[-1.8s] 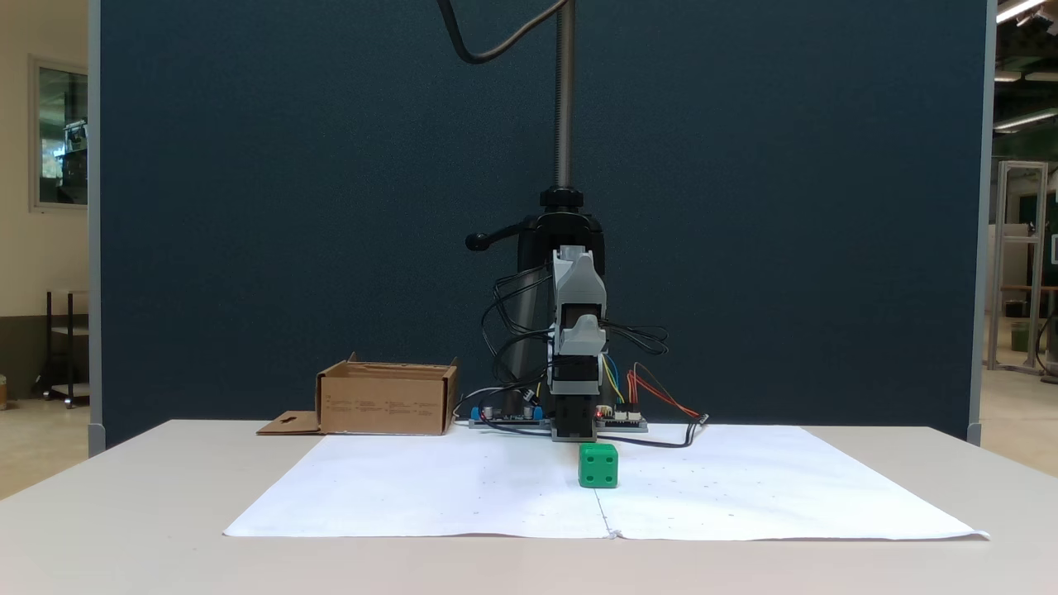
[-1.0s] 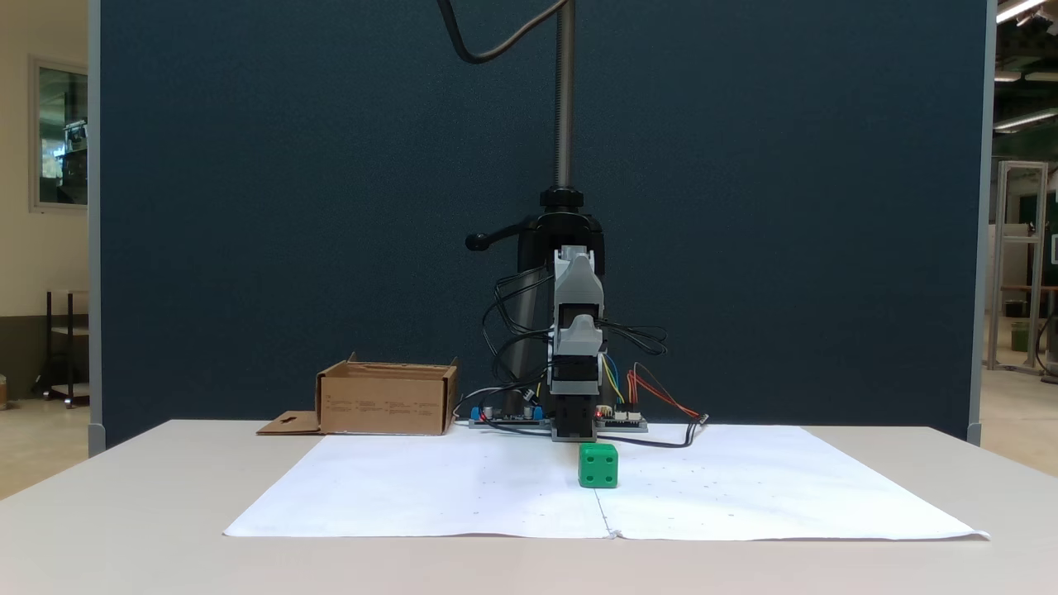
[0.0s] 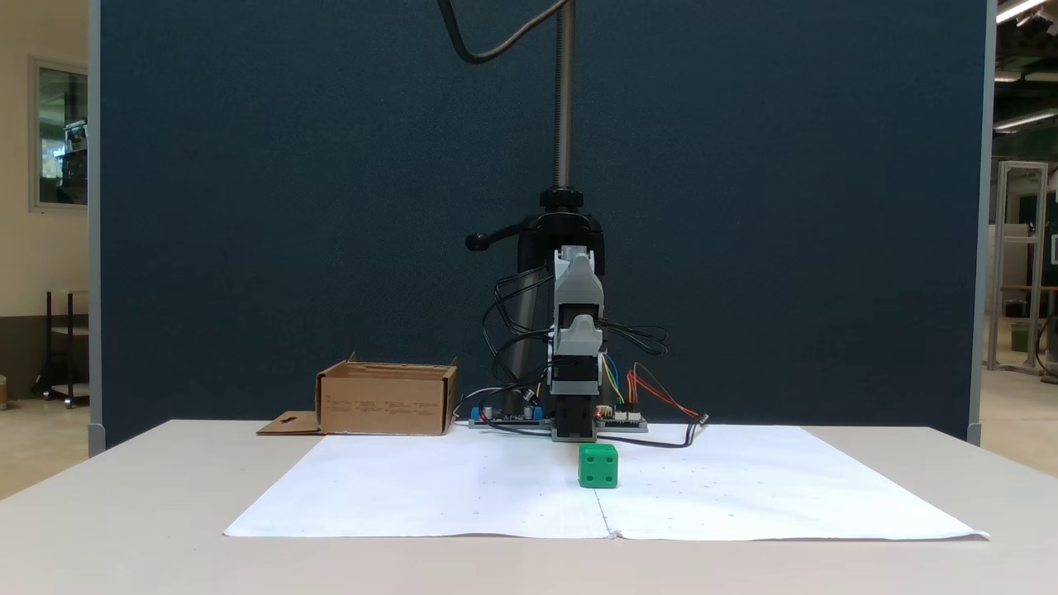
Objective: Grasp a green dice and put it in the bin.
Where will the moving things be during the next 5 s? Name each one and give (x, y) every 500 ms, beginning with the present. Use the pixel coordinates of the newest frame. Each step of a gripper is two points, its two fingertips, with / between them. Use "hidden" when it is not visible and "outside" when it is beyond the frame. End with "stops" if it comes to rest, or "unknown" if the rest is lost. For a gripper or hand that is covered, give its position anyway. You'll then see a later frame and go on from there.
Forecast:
gripper: (584, 230)/(587, 268) (576, 243)/(576, 287) (574, 289)/(574, 341) (572, 281)/(574, 335) (618, 331)/(618, 364) (629, 315)/(630, 349) (632, 317)/(632, 349) (623, 361)/(625, 383) (623, 387)/(625, 403) (608, 410)/(614, 421) (608, 417)/(614, 426)

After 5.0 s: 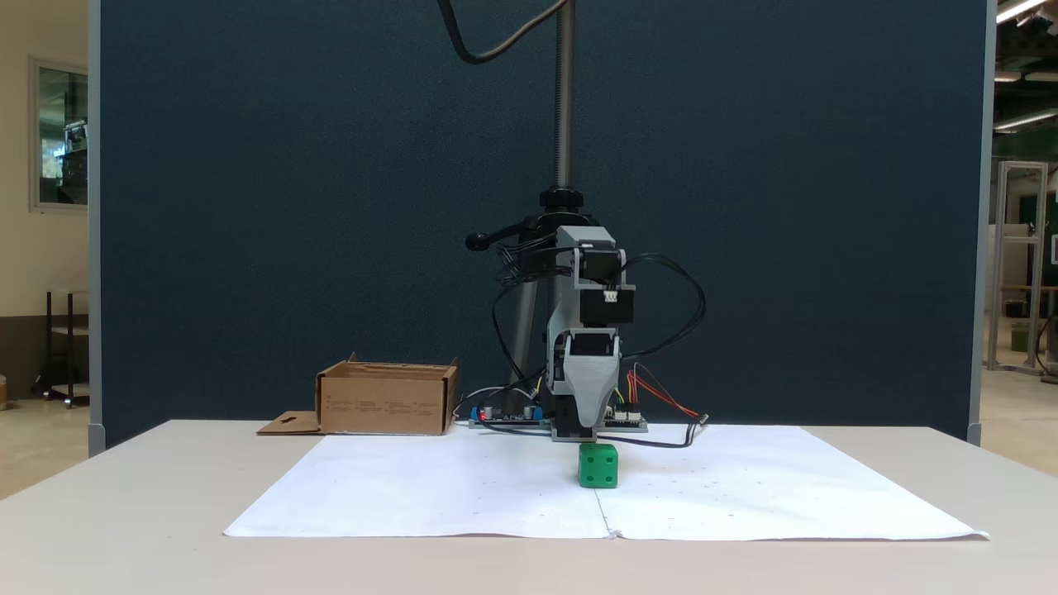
green dice: (598, 464) (598, 464) (598, 464) (598, 464) (598, 464) (598, 464) (598, 464) (598, 464) (591, 446) (578, 413) (560, 376)
gripper: (608, 417)/(614, 426) (608, 439)/(613, 443) (612, 447)/(616, 452) (619, 458)/(618, 460) (618, 474)/(617, 475) (617, 492)/(616, 490) (618, 492)/(616, 490) (617, 495)/(615, 492) (618, 498)/(617, 497) (586, 412)/(589, 423) (576, 350)/(579, 366)

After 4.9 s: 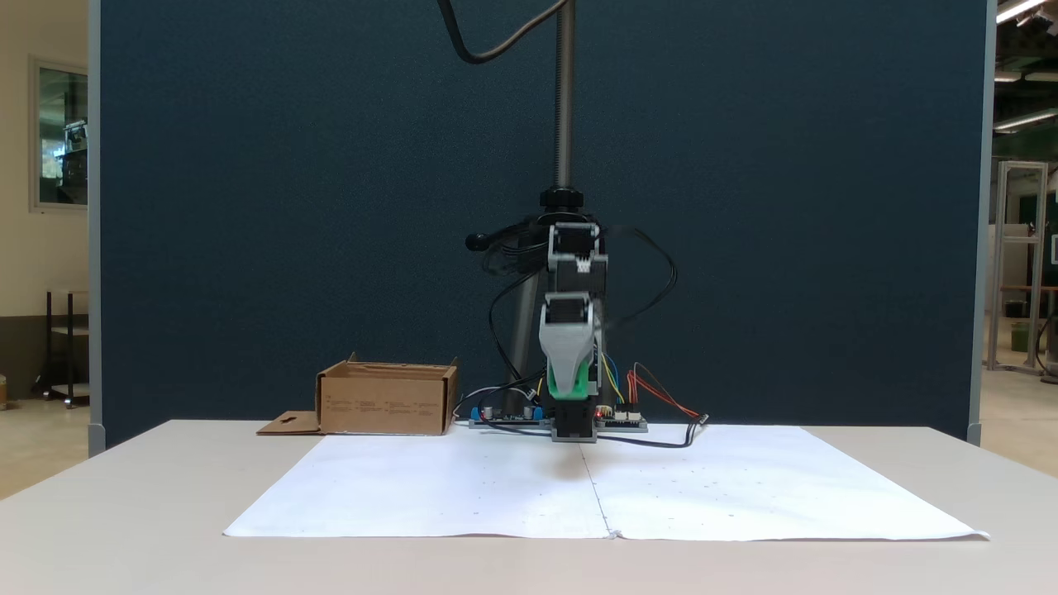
green dice: (569, 378) (523, 366) (477, 354) (424, 332) (407, 340) (393, 347) hidden hidden hidden hidden hidden
gripper: (574, 371)/(577, 385) (586, 331)/(588, 347) (443, 343)/(456, 357) (360, 318)/(379, 330) (349, 336)/(369, 346) (336, 333)/(354, 345) (321, 327)/(357, 349) (309, 261)/(345, 298) (453, 276)/(475, 327) (573, 234)/(579, 294) (579, 302)/(584, 356)

